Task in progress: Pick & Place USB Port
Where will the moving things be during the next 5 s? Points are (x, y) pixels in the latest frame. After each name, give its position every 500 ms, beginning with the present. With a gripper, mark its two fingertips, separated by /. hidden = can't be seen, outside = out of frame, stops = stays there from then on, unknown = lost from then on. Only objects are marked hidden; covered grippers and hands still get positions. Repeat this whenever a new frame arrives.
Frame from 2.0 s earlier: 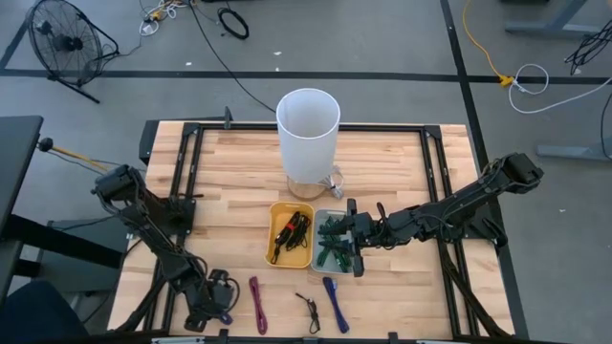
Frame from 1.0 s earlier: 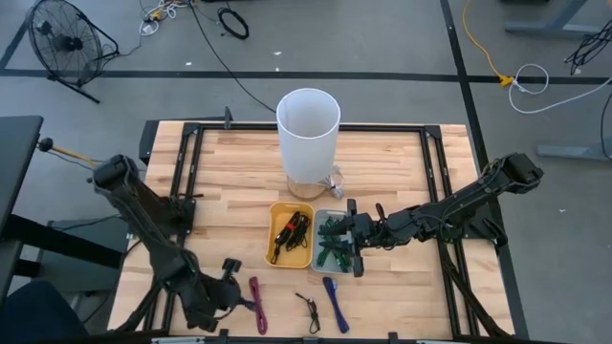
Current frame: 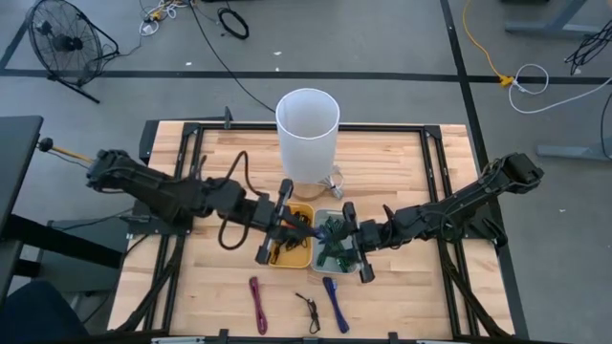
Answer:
blue coiled USB cable: (312, 232) (318, 233) (324, 235) (331, 236) (332, 240) (333, 243) (334, 246) (329, 247) stops
robot's left gripper: (314, 234)/(314, 235) (323, 240)/(323, 241) (325, 241)/(325, 242) (331, 238)/(330, 241) (320, 227)/(319, 231) (299, 241)/(298, 245) (300, 241)/(298, 245) (300, 241)/(298, 245) (279, 272)/(277, 275) (260, 312)/(257, 315) (261, 318)/(259, 321)
robot's right gripper: (322, 254)/(319, 244) (322, 253)/(320, 240) (321, 246)/(319, 228) (319, 238)/(319, 236) (328, 229)/(328, 227) (332, 236)/(333, 235) (329, 244)/(330, 243) (326, 246)/(331, 239) (324, 245)/(327, 239) stops

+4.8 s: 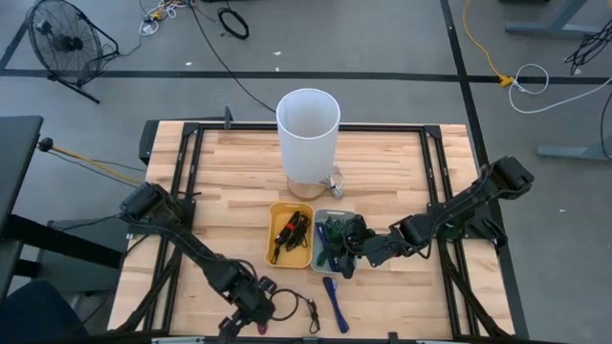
magenta coiled USB cable: (258, 306) (258, 306) (259, 306) (265, 307) (276, 307) (286, 249) (302, 221) (310, 228) (319, 231) (325, 231) (332, 232)
robot's left gripper: (258, 319)/(255, 321) (264, 317)/(256, 324) (265, 302)/(256, 308) (258, 307)/(257, 308) (281, 306)/(280, 308) (285, 238)/(285, 240) (305, 220)/(305, 222) (307, 223)/(306, 225) (322, 236)/(322, 238) (323, 232)/(321, 240) (324, 230)/(322, 240)
robot's right gripper: (323, 247)/(326, 241) (324, 247)/(326, 241) (324, 247)/(326, 241) (323, 247)/(326, 241) (323, 248)/(325, 241) (321, 250)/(323, 243) (316, 246)/(318, 238) (320, 237)/(320, 227) (320, 236)/(321, 226) (320, 229)/(320, 228) (325, 226)/(325, 226)

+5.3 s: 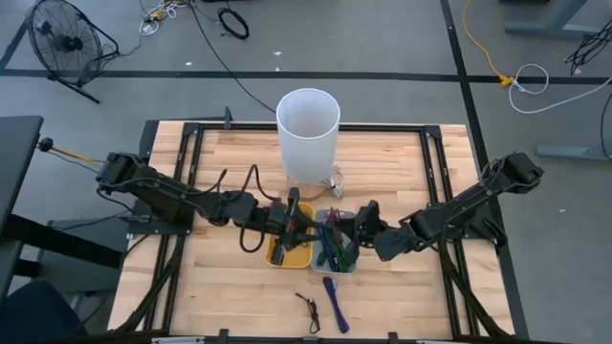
robot's right gripper: (334, 222)/(334, 221) (340, 230)/(341, 229) (340, 234)/(343, 230) (335, 248)/(337, 241) (344, 297)/(343, 289) (345, 310)/(347, 304) (344, 312)/(347, 307) (342, 312)/(345, 307) (341, 315)/(343, 311) (339, 317)/(341, 312) (340, 318)/(340, 318)

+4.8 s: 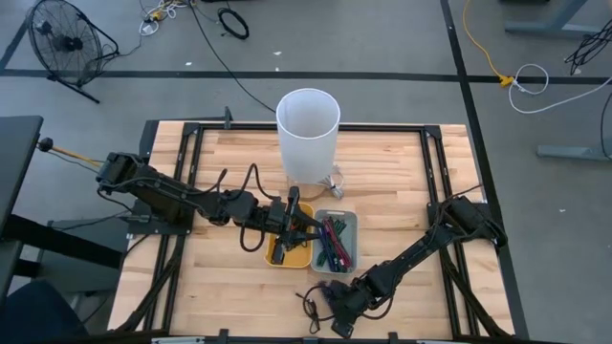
blue coiled USB cable: (335, 305) (333, 301) (334, 286) (319, 232) (325, 234) (330, 235) (335, 237) stops
robot's left gripper: (324, 226)/(322, 236) (324, 226)/(322, 236) (324, 227)/(322, 236) (324, 227)/(322, 237) (318, 229)/(315, 239) (317, 227)/(314, 237) (317, 226)/(315, 236) (313, 242)/(309, 251) (296, 275)/(291, 283) (298, 291)/(293, 298) (309, 303)/(304, 309)
robot's right gripper: (341, 318)/(342, 317) (339, 319)/(339, 319) (346, 296)/(346, 296) (337, 250)/(337, 250) (343, 230)/(343, 230) (343, 238)/(343, 238) (341, 244)/(342, 243) (338, 242)/(341, 237) (331, 245)/(333, 240) stops

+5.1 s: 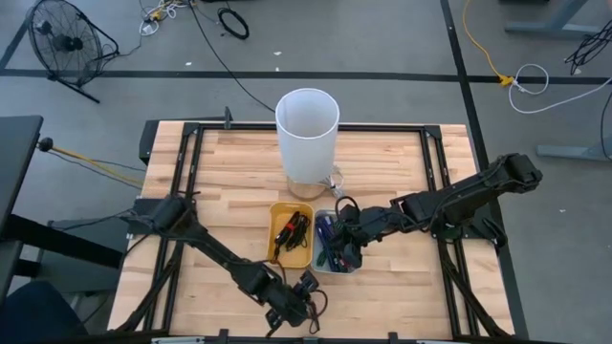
thin black USB cable: (311, 312) (311, 312) (312, 312) (316, 312) (316, 312) (316, 312) (316, 313) (318, 308) (302, 264) (291, 250) (283, 246)
robot's left gripper: (311, 303)/(305, 309) (313, 304)/(307, 309) (314, 303)/(310, 307) (313, 305)/(313, 305) (311, 306)/(308, 309) (317, 304)/(308, 314) (315, 306)/(312, 308) (317, 303)/(316, 305) (295, 255)/(295, 256) (282, 227)/(282, 229) (282, 224)/(282, 226)

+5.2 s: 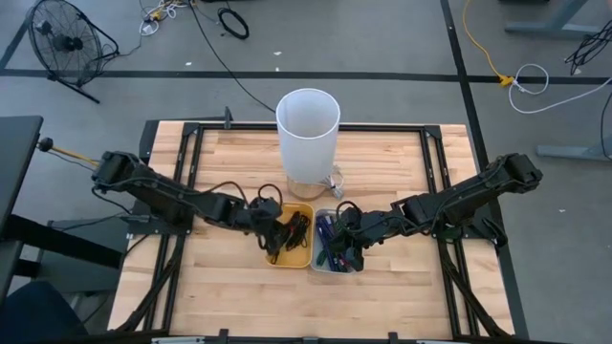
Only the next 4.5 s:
robot's left gripper: (285, 227)/(286, 229) (283, 225)/(288, 234) (289, 228)/(290, 239) (273, 207)/(274, 219) (245, 200)/(243, 213) (236, 193)/(235, 205) (242, 193)/(241, 204) stops
robot's right gripper: (330, 249)/(331, 243) (330, 249)/(331, 243) (329, 247)/(330, 241) (347, 223)/(349, 217) (373, 221)/(371, 215) (382, 209)/(380, 202) (378, 206)/(376, 201) (375, 209)/(374, 203) (387, 211)/(384, 205) (402, 221)/(397, 214)

